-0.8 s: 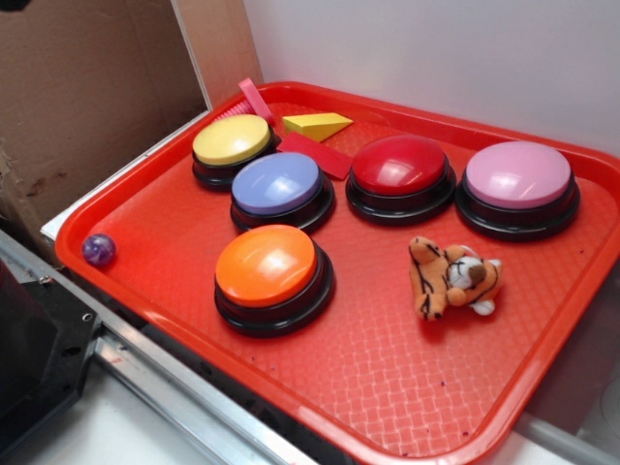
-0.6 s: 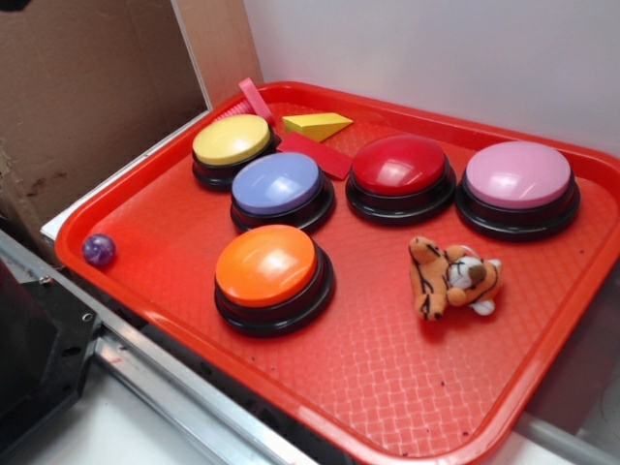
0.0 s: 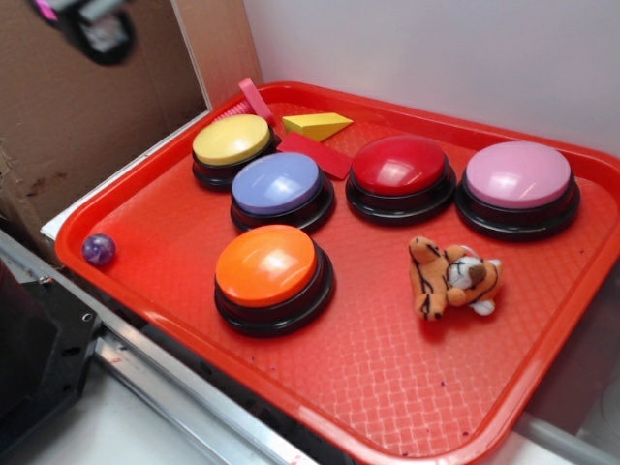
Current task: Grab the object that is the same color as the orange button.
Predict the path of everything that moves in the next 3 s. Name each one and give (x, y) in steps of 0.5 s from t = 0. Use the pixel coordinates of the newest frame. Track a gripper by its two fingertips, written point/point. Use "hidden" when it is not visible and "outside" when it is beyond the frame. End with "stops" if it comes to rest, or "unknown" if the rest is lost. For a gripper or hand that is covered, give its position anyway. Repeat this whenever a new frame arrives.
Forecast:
orange plush tiger: (454, 278) (454, 278) (454, 278) (454, 278) (455, 285) (434, 255) (412, 223)
robot's right gripper: (94, 27)/(130, 53) (301, 118)/(329, 163) (425, 198)/(455, 261) (459, 238)/(490, 305) (466, 270)/(488, 325) (447, 275)/(465, 310) (378, 171)/(396, 184)

